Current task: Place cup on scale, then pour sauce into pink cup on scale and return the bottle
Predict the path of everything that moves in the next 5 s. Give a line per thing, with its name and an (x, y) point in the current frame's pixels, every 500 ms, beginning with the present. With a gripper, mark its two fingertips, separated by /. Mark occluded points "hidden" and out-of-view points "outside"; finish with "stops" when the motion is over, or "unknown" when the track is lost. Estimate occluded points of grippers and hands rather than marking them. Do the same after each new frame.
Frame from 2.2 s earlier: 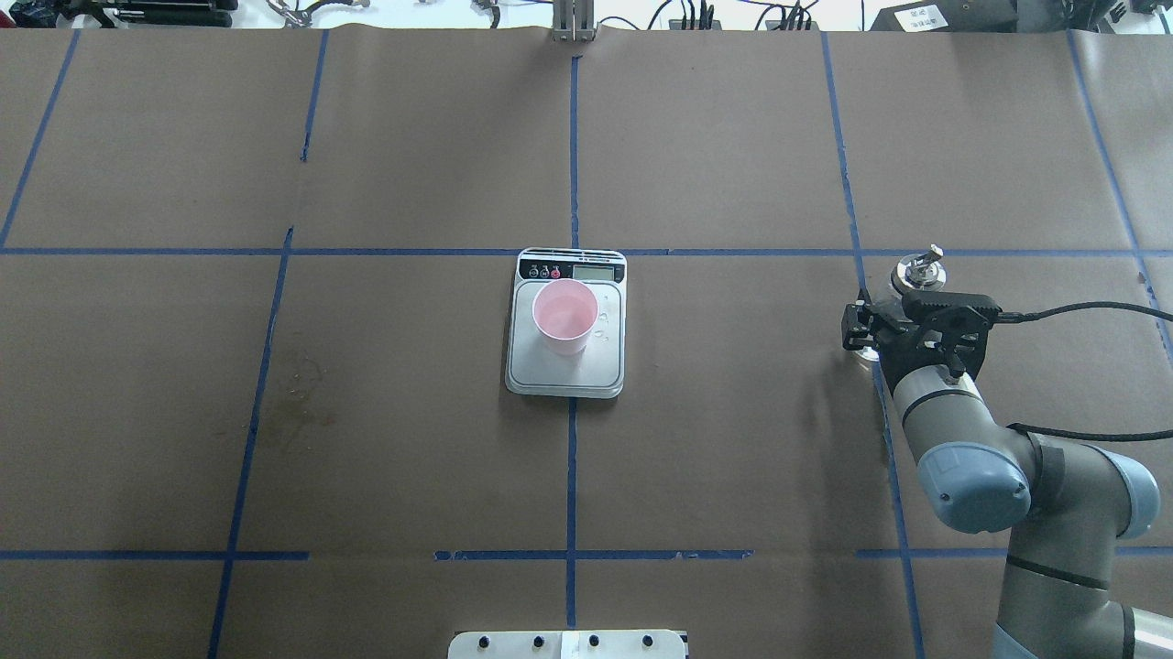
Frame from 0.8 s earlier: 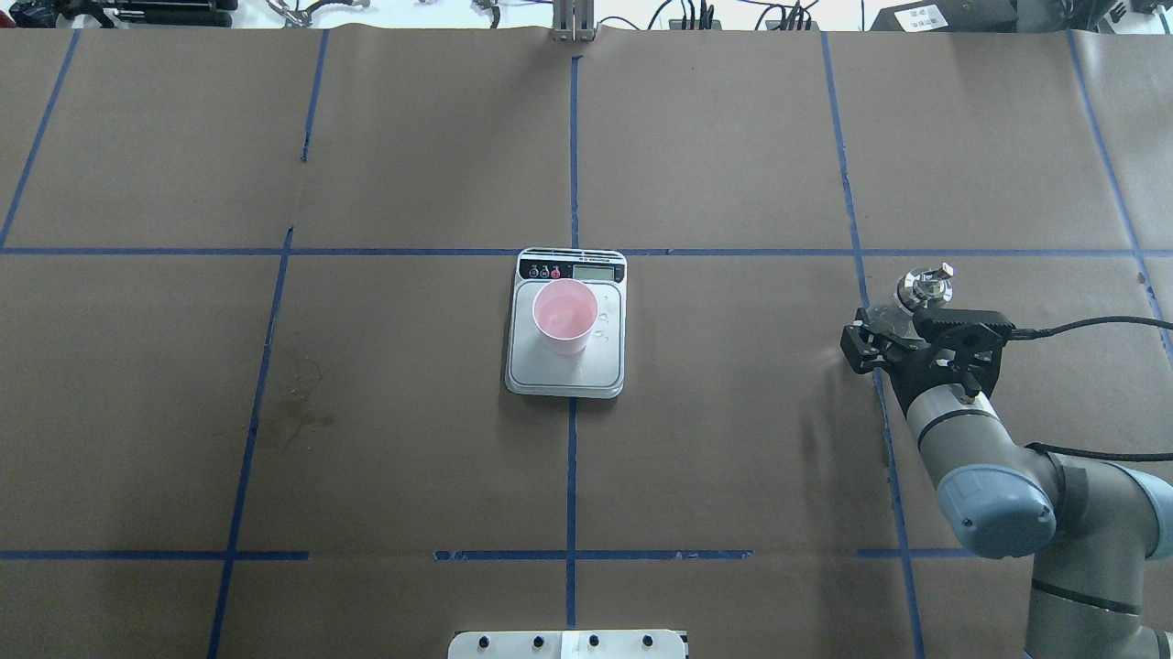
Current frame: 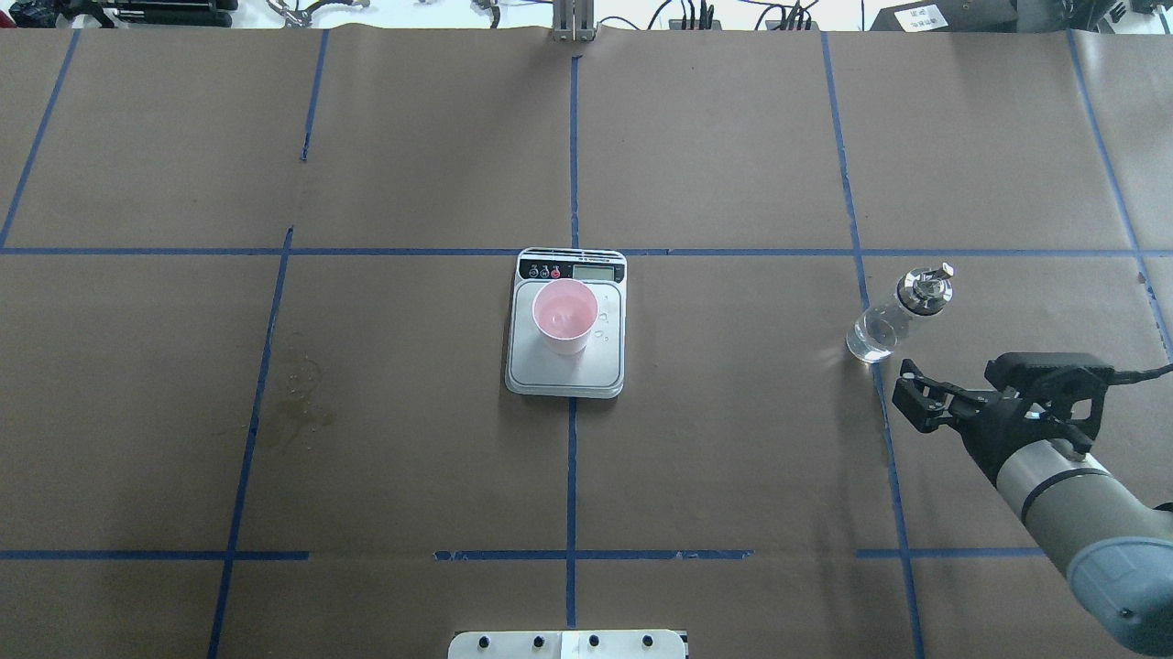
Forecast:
robot's right gripper: (906, 364)/(984, 365) (980, 330)/(1076, 331) (1109, 287)/outside outside outside outside outside outside outside outside outside

